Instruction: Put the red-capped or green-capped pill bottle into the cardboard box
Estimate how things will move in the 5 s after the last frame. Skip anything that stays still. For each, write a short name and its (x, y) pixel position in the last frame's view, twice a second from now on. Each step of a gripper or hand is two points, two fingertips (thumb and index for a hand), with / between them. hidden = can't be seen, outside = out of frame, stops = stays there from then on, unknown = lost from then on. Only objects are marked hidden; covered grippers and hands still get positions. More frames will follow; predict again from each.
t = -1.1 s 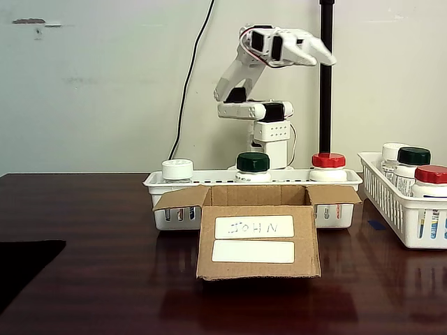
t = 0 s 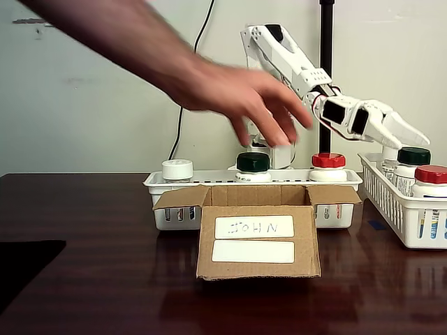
red-capped white pill bottle: (328, 189) (324, 180) (314, 156) (273, 179) (231, 203) (223, 207) (223, 207) (223, 207) (223, 207) (224, 207) (193, 200)
green-capped white pill bottle: (411, 184) (411, 184) (409, 184) (399, 134) (390, 85) (319, 55) (289, 125) (289, 157) (284, 184) (275, 197) (240, 196)
cardboard box labeled JOHN: (258, 231) (258, 231) (258, 231) (256, 231) (253, 231) (253, 231) (253, 231) (253, 231) (253, 231) (255, 231) (219, 222)
white robot gripper: (400, 147)/(429, 143) (407, 156)/(434, 152) (420, 165)/(441, 162) (414, 112)/(433, 113) (408, 59)/(424, 64) (323, 21)/(353, 30) (280, 100)/(319, 106) (279, 135)/(320, 140) (271, 167)/(312, 170) (251, 161)/(301, 166) (272, 116)/(300, 120)
human hand: (286, 146)/(310, 126) (311, 162)/(326, 146) (307, 137)/(320, 122) (260, 159)/(282, 142) (213, 180)/(244, 163) (59, 159)/(95, 154) outside outside (20, 174)/(22, 218) (167, 186)/(167, 235) (159, 181)/(159, 237)

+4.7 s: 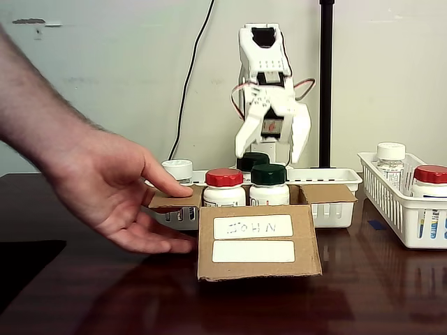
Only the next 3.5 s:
red-capped white pill bottle: (224, 207) (172, 195) hidden hidden hidden hidden hidden hidden
green-capped white pill bottle: (269, 204) (220, 191) hidden hidden hidden hidden hidden hidden
cardboard box labeled JOHN: (256, 230) (193, 216) (93, 223) (12, 229) stops
white robot gripper: (239, 156)/(294, 163) (293, 89)/(305, 92) (301, 119)/(311, 121) (306, 147)/(314, 149) (298, 167)/(307, 169) (286, 178)/(297, 178) stops
human hand: (192, 192)/(196, 244) (136, 174)/(134, 232) outside outside outside outside outside outside

